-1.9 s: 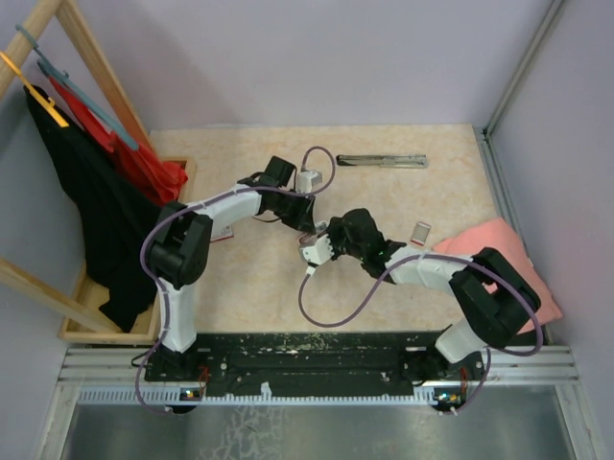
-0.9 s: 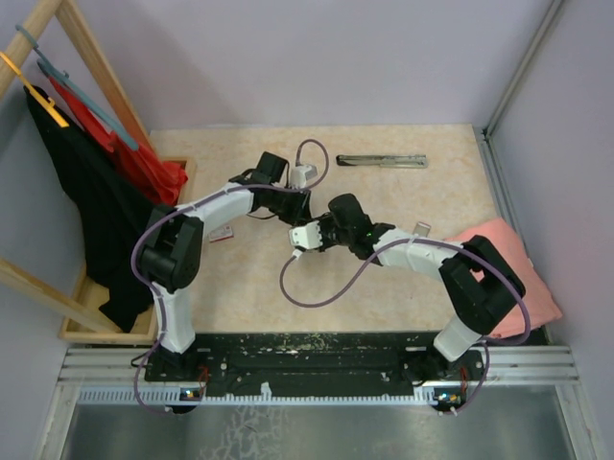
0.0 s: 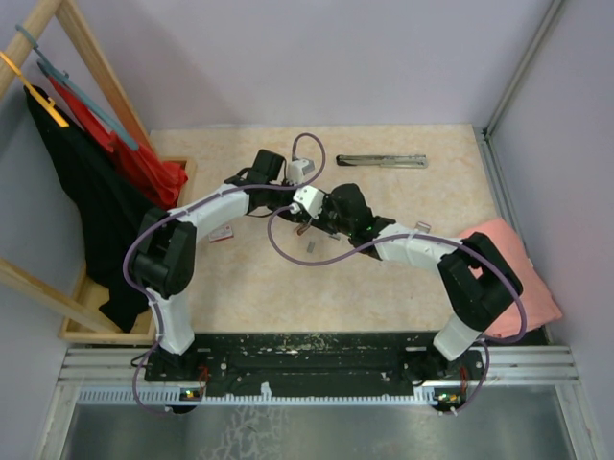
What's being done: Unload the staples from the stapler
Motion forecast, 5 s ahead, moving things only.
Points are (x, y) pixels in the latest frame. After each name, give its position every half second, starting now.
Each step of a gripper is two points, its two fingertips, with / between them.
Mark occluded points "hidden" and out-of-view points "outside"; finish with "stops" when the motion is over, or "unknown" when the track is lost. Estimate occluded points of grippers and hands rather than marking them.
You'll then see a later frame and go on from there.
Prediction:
robot's right gripper: (317, 216)/(323, 205) (319, 213)/(327, 200) (319, 210)/(328, 196) (323, 204)/(332, 190) (332, 198)/(342, 184) (319, 210)/(329, 196) (314, 214)/(324, 199) (317, 214)/(327, 199) (316, 207)/(326, 192) stops

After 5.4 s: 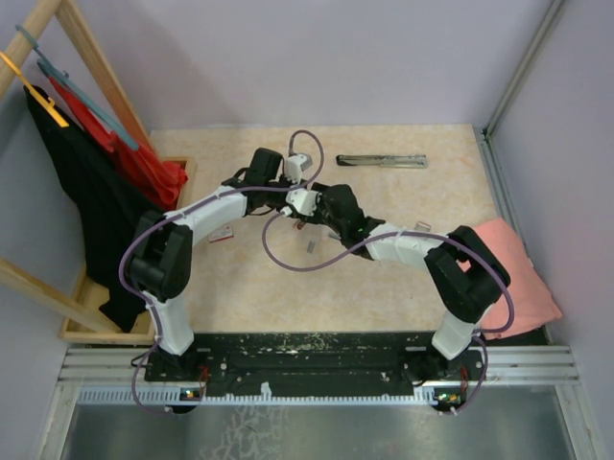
small pink stapler: (304, 219) (298, 205) hidden hidden hidden (311, 227) (313, 239) (313, 242) (315, 242) (319, 240) (327, 206)
robot's left gripper: (308, 213)/(312, 215) (292, 204)/(297, 206) (296, 204)/(300, 209) (297, 196)/(300, 201) (299, 194)/(303, 199) (314, 224)/(316, 227) (318, 233)/(320, 236) (319, 236)/(321, 239) (319, 238)/(320, 240) (309, 223)/(315, 234) (275, 200)/(284, 213)
robot's right gripper: (322, 203)/(329, 187) (336, 189)/(346, 173) (384, 160)/(402, 153) (377, 167)/(394, 160) (364, 179)/(378, 167) (340, 222)/(342, 203) (329, 244)/(324, 225) (327, 244)/(322, 228) (324, 240)/(322, 234) (326, 242)/(324, 235) (333, 208)/(332, 201)

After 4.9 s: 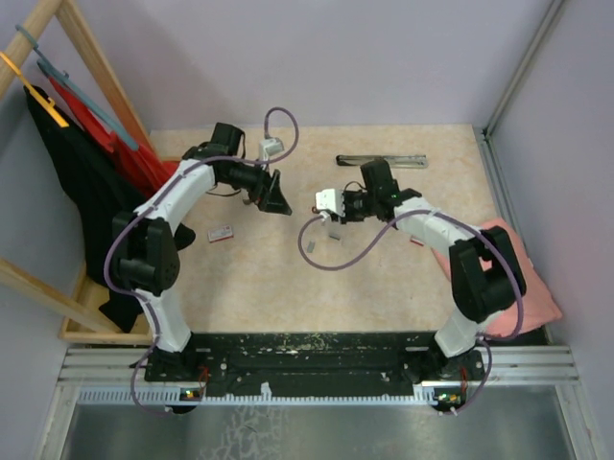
small pink stapler: (328, 210) (322, 191) (323, 187) stops
robot's left gripper: (283, 199)/(291, 212) (263, 209)/(273, 224) (262, 215)/(271, 231) (262, 216)/(271, 232) (262, 216)/(271, 232) (249, 191)/(268, 204) (232, 190)/(256, 195) (240, 199)/(262, 201) (251, 204)/(272, 204) (267, 199)/(287, 200) (264, 182)/(283, 190)
robot's right gripper: (334, 214)/(333, 207) (328, 197)/(328, 191) (328, 193)/(328, 188) (324, 192)/(323, 185) (323, 193)/(322, 182) (327, 196)/(330, 177) (345, 192)/(357, 164) (346, 205)/(362, 178) (346, 210)/(362, 183) (346, 210)/(362, 183) (348, 216)/(360, 187)

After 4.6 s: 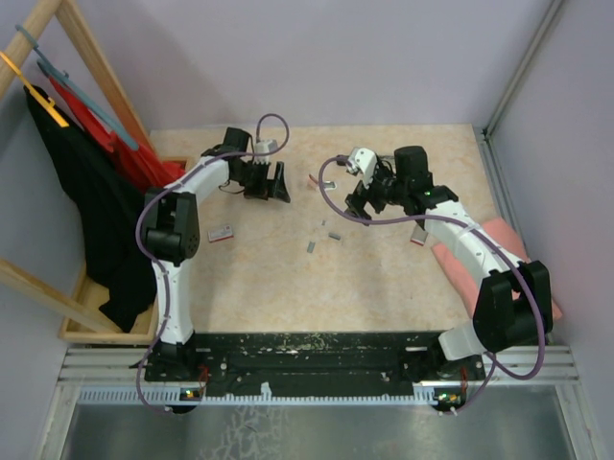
small grey-beige stapler: (254, 195) (254, 195) (254, 195) (254, 195) (255, 195) (256, 197) (274, 207) (297, 219) (304, 223) stops
robot's left gripper: (269, 198)/(289, 200) (261, 172)/(280, 185) (250, 168)/(263, 187) (252, 177)/(259, 193) (257, 186)/(261, 197) (260, 190)/(262, 195) (278, 192)/(279, 198) (301, 212)/(302, 219) (308, 220)/(309, 227) stops
robot's right gripper: (347, 210)/(362, 183) (348, 219)/(360, 189) (347, 224)/(357, 194) (347, 225)/(356, 195) (347, 225)/(356, 195) (346, 225)/(357, 196) (338, 203)/(355, 179) (322, 200)/(335, 190) (316, 210)/(323, 209) (316, 213)/(321, 213) (313, 218)/(317, 217)

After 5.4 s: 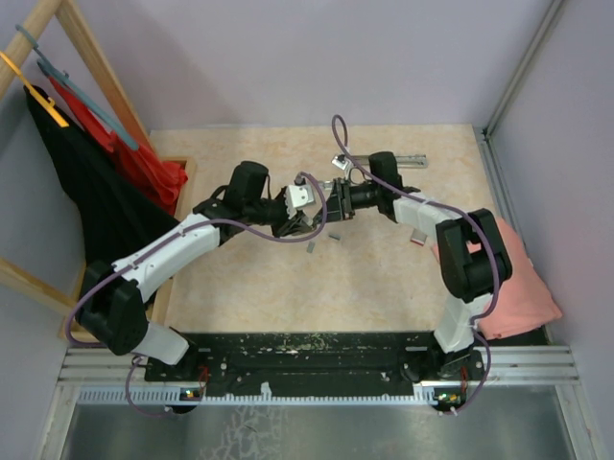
robot's left gripper: (308, 221)/(310, 228) (308, 222)/(309, 229) (307, 222)/(309, 229) (308, 220)/(309, 227) (307, 222)/(308, 228) (308, 224)/(309, 230) (309, 222)/(310, 228) (308, 220)/(310, 226) (309, 220)/(311, 227) (307, 212)/(313, 231) (305, 189)/(322, 213)

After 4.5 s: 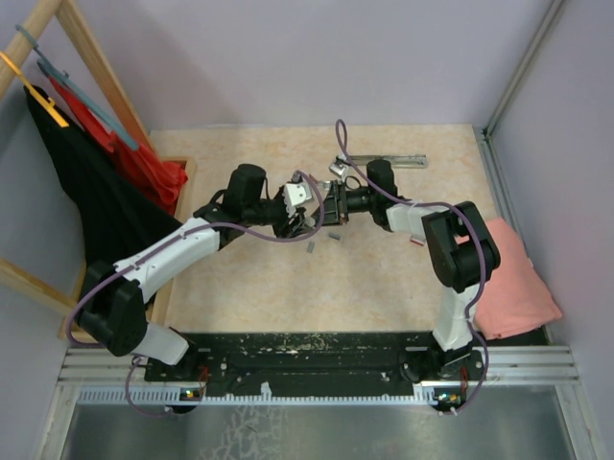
robot's left gripper: (307, 212)/(312, 230) (305, 189)/(322, 214) (305, 200)/(325, 217) (302, 204)/(320, 217) (284, 204)/(303, 214) (288, 199)/(306, 211) (301, 205)/(315, 216) (307, 211)/(317, 219) (310, 213)/(317, 219) stops
robot's right gripper: (306, 222)/(307, 224) (312, 220)/(314, 222) (318, 216)/(320, 218) (319, 215)/(321, 216) (323, 211)/(326, 212) stops

